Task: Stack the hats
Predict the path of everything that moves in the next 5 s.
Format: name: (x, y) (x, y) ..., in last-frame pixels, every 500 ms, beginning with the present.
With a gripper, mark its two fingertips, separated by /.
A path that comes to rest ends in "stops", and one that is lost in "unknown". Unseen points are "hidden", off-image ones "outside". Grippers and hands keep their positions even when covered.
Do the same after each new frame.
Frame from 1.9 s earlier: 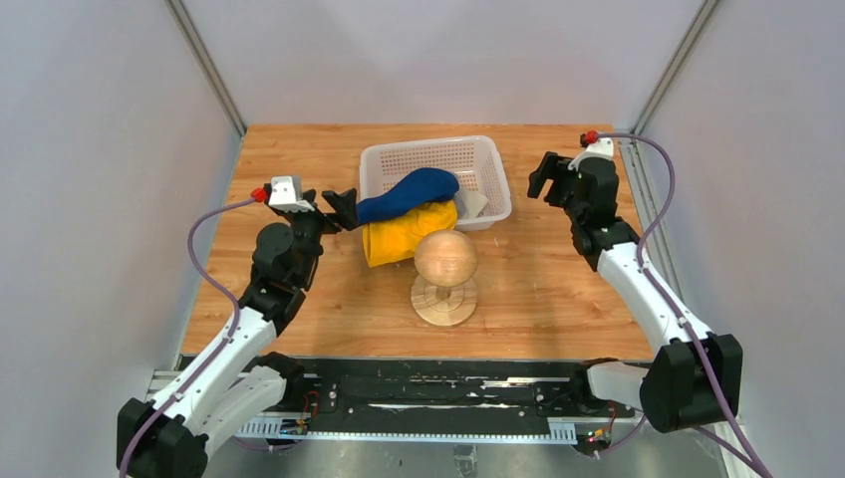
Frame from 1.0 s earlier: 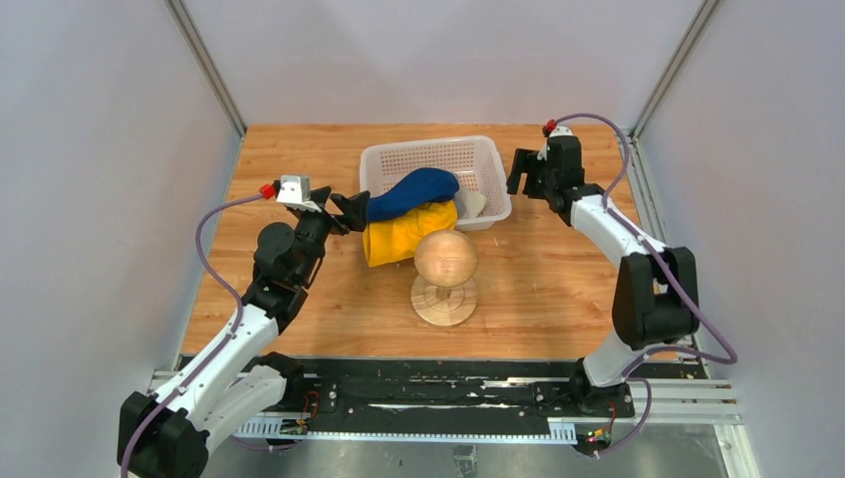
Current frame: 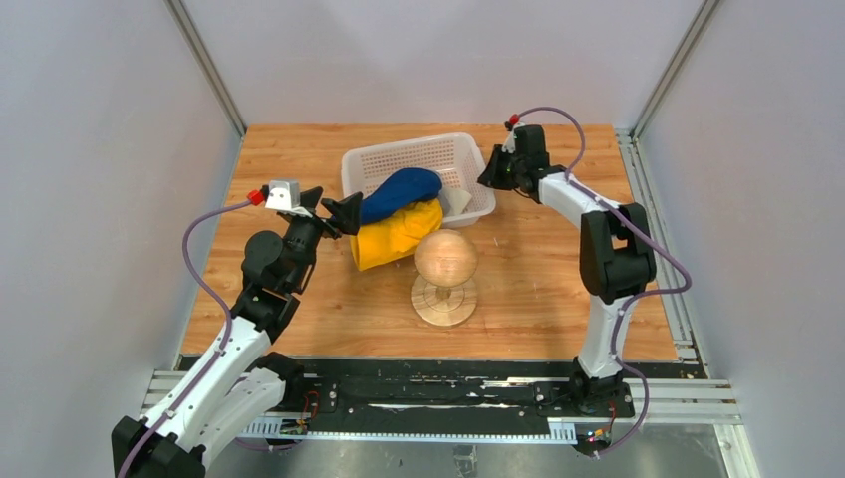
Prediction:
white plastic basket: (417, 182) (392, 184) (366, 185) stops
blue hat: (395, 194) (369, 204) (344, 214) stops
yellow bucket hat: (396, 232) (378, 238) (359, 244) stops
wooden hat stand: (445, 277) (445, 277) (445, 277) (445, 277) (445, 277) (445, 277) (445, 277) (445, 277) (445, 277) (451, 269) (458, 258)
cream hat: (456, 201) (431, 200) (407, 199) stops
robot's left gripper: (323, 188)/(360, 191) (317, 189)/(355, 192) (332, 189)/(368, 198) (366, 212)/(395, 234) (400, 255)/(422, 287) (407, 269)/(427, 301) (414, 293)/(433, 325) (415, 319)/(435, 349) (424, 335)/(444, 364) (427, 327)/(449, 356) (438, 312)/(462, 339)
robot's right gripper: (479, 181)/(483, 181) (425, 172)/(429, 172) (420, 162)/(436, 164) (482, 123)/(503, 125) (498, 153)/(523, 156) (510, 192)/(539, 194) (519, 210)/(548, 212) (520, 209)/(549, 211) (522, 207)/(552, 208) stops

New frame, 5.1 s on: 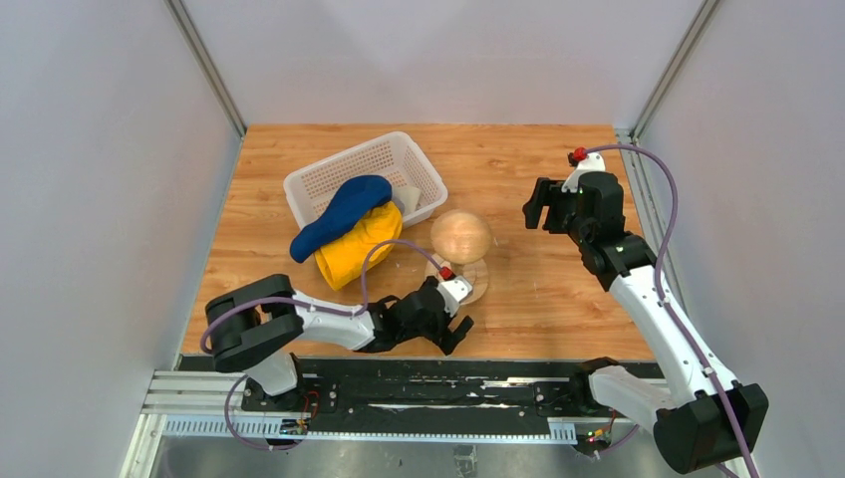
white plastic basket: (366, 185) (366, 185) (366, 185) (366, 185) (357, 179) (337, 164) (316, 154) (306, 151) stops
blue hat: (343, 214) (343, 214) (343, 214) (343, 214) (329, 204) (303, 183) (279, 166) (269, 160) stops
yellow bucket hat: (359, 244) (359, 242) (359, 240) (358, 240) (340, 232) (308, 213) (280, 198) (269, 193) (270, 192) (272, 189) (275, 188)
wooden hat stand: (459, 256) (476, 229) (487, 210) stops
cream hat: (407, 199) (407, 199) (407, 199) (407, 199) (399, 193) (379, 178) (359, 169) (350, 166) hidden (350, 166) (350, 166)
robot's left gripper: (441, 306)/(465, 333) (458, 273)/(483, 296) (458, 258)/(484, 278) (425, 255)/(454, 274) (393, 230)/(426, 239) (357, 203)/(390, 199) (325, 198)/(355, 186) (360, 198)/(391, 192) (322, 145)/(363, 138) (274, 159)/(311, 149) (273, 150)/(286, 146)
robot's right gripper: (526, 206)/(558, 207) (535, 203)/(569, 204) (538, 203)/(573, 205) (539, 203)/(574, 205) (538, 205)/(573, 206) (536, 205)/(571, 207) (531, 207)/(564, 208) (531, 202)/(565, 204) (533, 180)/(567, 183) (527, 179)/(561, 181) (525, 179)/(558, 181)

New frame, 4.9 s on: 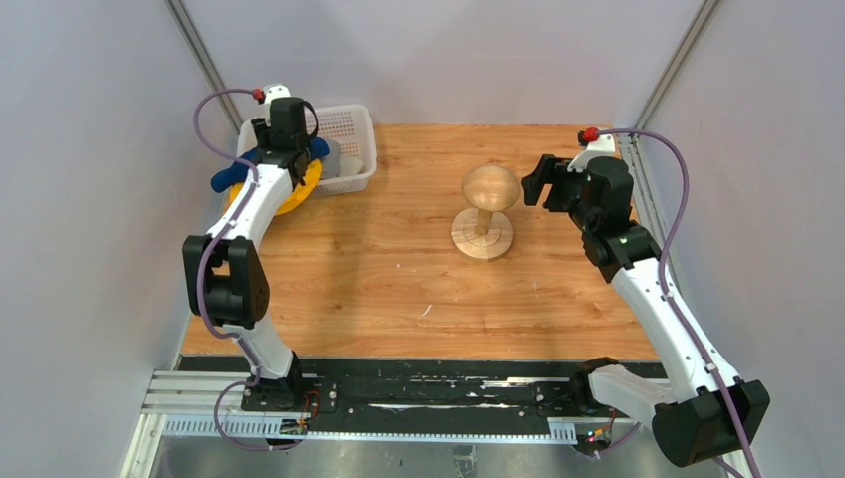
blue hat: (269, 162) (289, 143) (352, 97) (431, 128) (478, 169) (475, 180) (469, 190) (477, 198) (490, 204) (489, 208) (484, 210)
robot's left gripper: (270, 150)/(291, 143) (274, 132)/(274, 132) (321, 75)/(321, 75) (414, 100)/(414, 100) (473, 140)/(473, 140) (466, 140)/(466, 140) (455, 159)/(455, 159) (461, 161)/(461, 161) (500, 170)/(500, 170) (483, 170)/(495, 192) (418, 155)/(450, 176)
robot's right gripper: (525, 179)/(558, 181) (525, 178)/(558, 180) (527, 177)/(561, 179) (555, 174)/(594, 180) (585, 175)/(630, 187) (588, 176)/(634, 189) (587, 177)/(632, 189) (586, 177)/(632, 189) (585, 178)/(630, 190) (576, 179)/(620, 189) (555, 180)/(596, 187)

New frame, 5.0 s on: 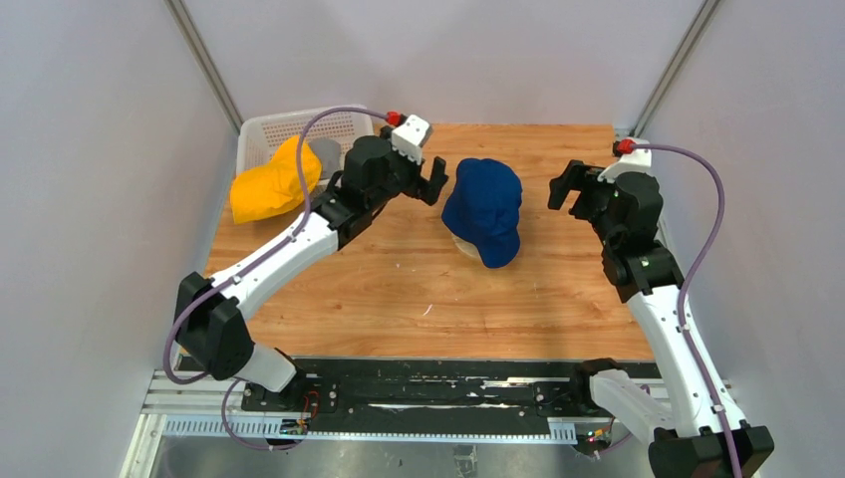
yellow bucket hat: (276, 180) (276, 180) (274, 182) (277, 175) (301, 138) (378, 114) (456, 125) (487, 156) (498, 188) (495, 175) (492, 173)
robot's left gripper: (412, 155)/(445, 175) (310, 160)/(346, 155) (281, 186)/(314, 178) (290, 189)/(292, 189) (289, 136)/(289, 136) (353, 90)/(353, 90) (438, 99)/(438, 99) (476, 139)/(476, 139) (485, 156)/(485, 156) (474, 139)/(474, 139) (470, 136)/(470, 136)
robot's right gripper: (555, 180)/(595, 186) (552, 179)/(592, 185) (552, 179)/(592, 185) (551, 179)/(591, 185) (549, 178)/(589, 184) (549, 178)/(588, 184) (557, 178)/(597, 185) (583, 182)/(627, 194) (584, 183)/(628, 194) (557, 194)/(597, 195) (539, 190)/(566, 192)

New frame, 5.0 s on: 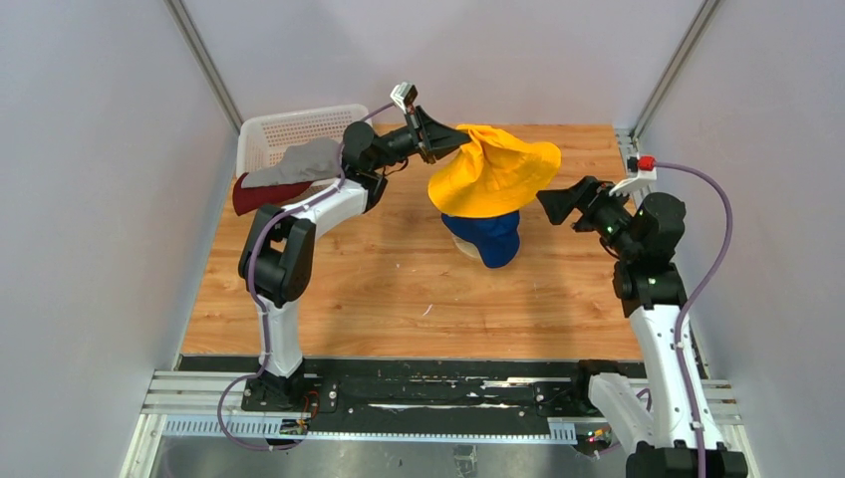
yellow bucket hat: (492, 173) (490, 172) (487, 164) (486, 140) (484, 151) (479, 160) (483, 171) (496, 189) (502, 197) stops
robot's left gripper: (471, 136)/(471, 136) (469, 138)/(469, 138) (463, 132)/(463, 132) (453, 110)/(453, 110) (441, 125)/(440, 124) (438, 127)/(436, 124) (443, 137)/(441, 130) (440, 160)/(440, 145) (417, 154)/(425, 144) (430, 179)/(441, 170) (442, 188)/(453, 180)
robot's right gripper: (540, 191)/(569, 193) (528, 182)/(544, 184) (532, 172)/(533, 172) (533, 139)/(533, 139) (530, 148)/(530, 148) (530, 164)/(530, 164) (529, 175)/(530, 175) (550, 199)/(551, 199) (549, 211)/(550, 212) (544, 196)/(545, 197) (542, 194)/(542, 195)

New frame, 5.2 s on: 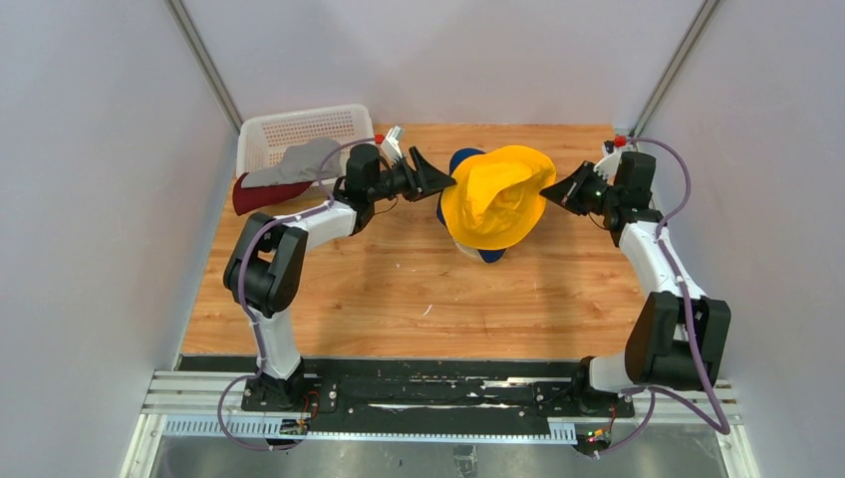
yellow bucket hat: (496, 197) (498, 193) (493, 192) (480, 196) (481, 203) stops
robot's left gripper: (446, 188)/(455, 181) (457, 179)/(457, 179) (443, 179)/(443, 179) (440, 181)/(440, 181) (437, 191)/(437, 191) (430, 205)/(430, 205) (408, 202)/(420, 195) (321, 166)/(351, 151) (297, 162)/(323, 151) (297, 172)/(318, 165) (308, 154)/(308, 154)
robot's right gripper: (542, 192)/(543, 192) (542, 190)/(542, 191) (539, 183)/(539, 184) (517, 192)/(518, 192) (527, 209)/(528, 209) (527, 210)/(528, 210) (542, 200)/(565, 206) (558, 179)/(584, 182) (544, 181)/(569, 184) stops

